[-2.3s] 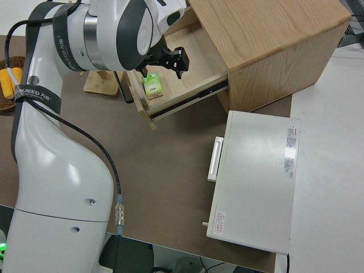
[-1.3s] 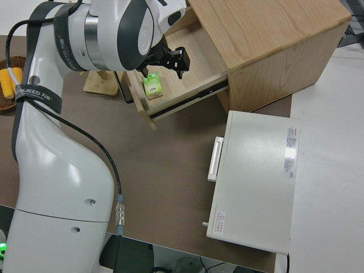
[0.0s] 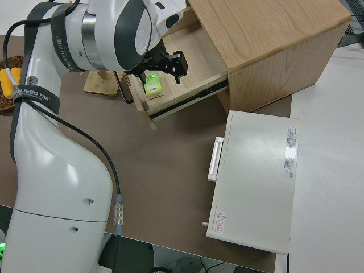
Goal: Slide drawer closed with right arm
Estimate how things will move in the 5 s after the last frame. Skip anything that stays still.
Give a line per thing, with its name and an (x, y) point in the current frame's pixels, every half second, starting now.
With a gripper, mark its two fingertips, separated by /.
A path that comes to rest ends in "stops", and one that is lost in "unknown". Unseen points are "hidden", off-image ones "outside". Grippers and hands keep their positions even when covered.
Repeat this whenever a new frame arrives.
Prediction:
black robot gripper: (144, 82)/(178, 84) (153, 85)/(168, 86) (149, 88)/(152, 89) (122, 91)/(125, 92) (95, 94)/(98, 95) (85, 98)/(89, 98) (82, 103)/(85, 101) (91, 104)/(94, 102) (102, 105)/(105, 102) (113, 105)/(116, 103) (119, 101)/(123, 99)

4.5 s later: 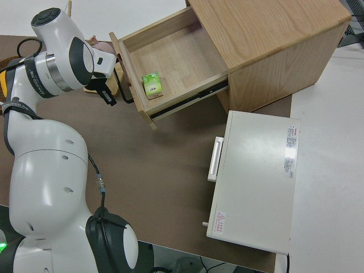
wooden drawer with black handle: (169, 67) (173, 65) (176, 63) (189, 58) (202, 52) (215, 46) (228, 39) (233, 37) (237, 36) stops
small green box: (152, 85) (156, 83) (160, 82) (173, 76) (188, 69) (202, 63) (215, 57) hidden hidden hidden hidden
black robot gripper: (112, 105)/(115, 103) (119, 101)/(123, 99) (126, 98)/(130, 95) (140, 92)/(144, 89) (155, 85)/(159, 83) (170, 81)/(174, 78) (186, 78)/(190, 75) (192, 77)/(196, 74) (197, 76)/(201, 73) (186, 76)/(191, 73) (159, 76)/(163, 74)

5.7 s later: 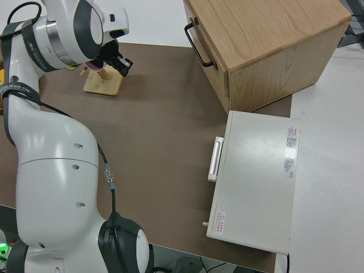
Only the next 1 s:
black robot gripper: (123, 76)/(126, 75) (118, 83)/(121, 83) (115, 87)/(118, 88)

